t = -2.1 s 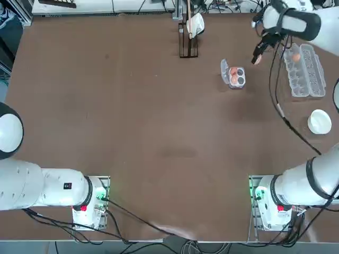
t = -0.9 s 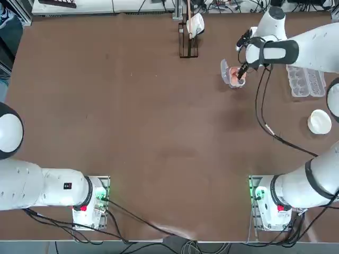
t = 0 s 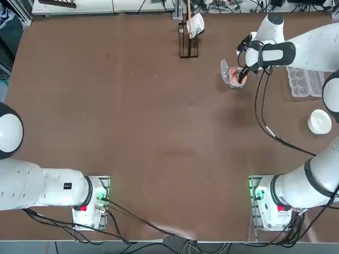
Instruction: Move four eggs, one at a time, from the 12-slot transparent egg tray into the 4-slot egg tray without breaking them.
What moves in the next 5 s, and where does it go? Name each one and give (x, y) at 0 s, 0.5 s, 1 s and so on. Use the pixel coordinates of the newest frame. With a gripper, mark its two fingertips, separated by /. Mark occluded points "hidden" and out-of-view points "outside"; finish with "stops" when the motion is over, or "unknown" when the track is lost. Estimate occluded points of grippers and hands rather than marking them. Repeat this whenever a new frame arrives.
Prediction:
right gripper: (239, 83)/(244, 76) (239, 84)/(245, 75) (241, 80)/(247, 72) (262, 71)/(268, 65) (282, 61)/(289, 58) (294, 60)/(297, 53) (299, 61)/(297, 46) (297, 64)/(294, 49) (298, 65)/(295, 51) stops

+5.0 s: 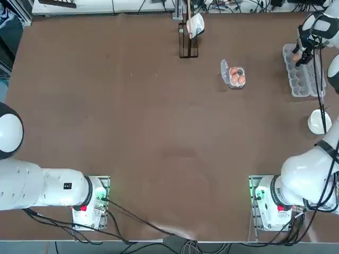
brown egg: (296, 57) (296, 57) (297, 57) (300, 50) (297, 41) (278, 49) (261, 56) (253, 62) (246, 63) (244, 65) (243, 67)
right gripper: (297, 66)/(293, 52) (297, 64)/(294, 53) (297, 63)/(295, 53) (300, 56)/(298, 45) (297, 48)/(296, 36) (277, 53)/(279, 45) (258, 60)/(263, 53) (249, 66)/(254, 59) (243, 67)/(247, 60) (241, 69)/(246, 62) (239, 71)/(244, 64)

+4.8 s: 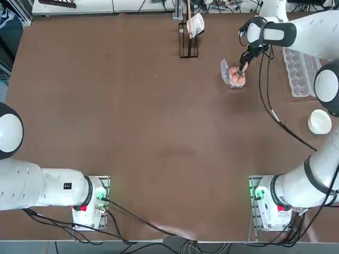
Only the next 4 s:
right gripper: (240, 70)/(245, 63) (238, 71)/(243, 65) (238, 72)/(243, 66) (238, 73)/(245, 66) (238, 72)/(247, 66) (239, 66)/(249, 59) (244, 48)/(256, 42) (253, 33)/(268, 30) (266, 22)/(283, 21)

